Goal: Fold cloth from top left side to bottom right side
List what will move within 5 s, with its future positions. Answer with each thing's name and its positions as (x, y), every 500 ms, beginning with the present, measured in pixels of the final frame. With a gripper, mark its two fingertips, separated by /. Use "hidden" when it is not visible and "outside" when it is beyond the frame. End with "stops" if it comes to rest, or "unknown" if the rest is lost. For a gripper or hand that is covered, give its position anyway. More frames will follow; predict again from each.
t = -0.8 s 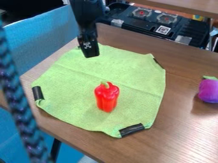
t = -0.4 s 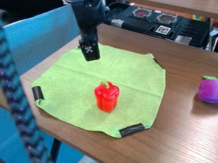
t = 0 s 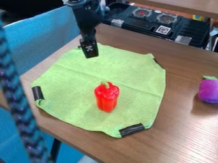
black robot gripper: (92, 57)/(89, 51) (90, 51)/(88, 46) (88, 46)/(86, 42) (86, 45)/(84, 41) (87, 43)/(85, 39) (88, 44)/(86, 40) (87, 46)/(85, 42) (86, 46)/(84, 44) stops

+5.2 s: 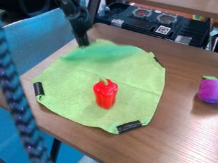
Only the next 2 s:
green cloth with black taped corners: (101, 84) (102, 84) (103, 84) (103, 94) (102, 97)
black robot gripper: (85, 47)/(84, 45) (89, 45)/(87, 43) (93, 45)/(91, 44) (95, 64)/(93, 62) (94, 71)/(92, 69)

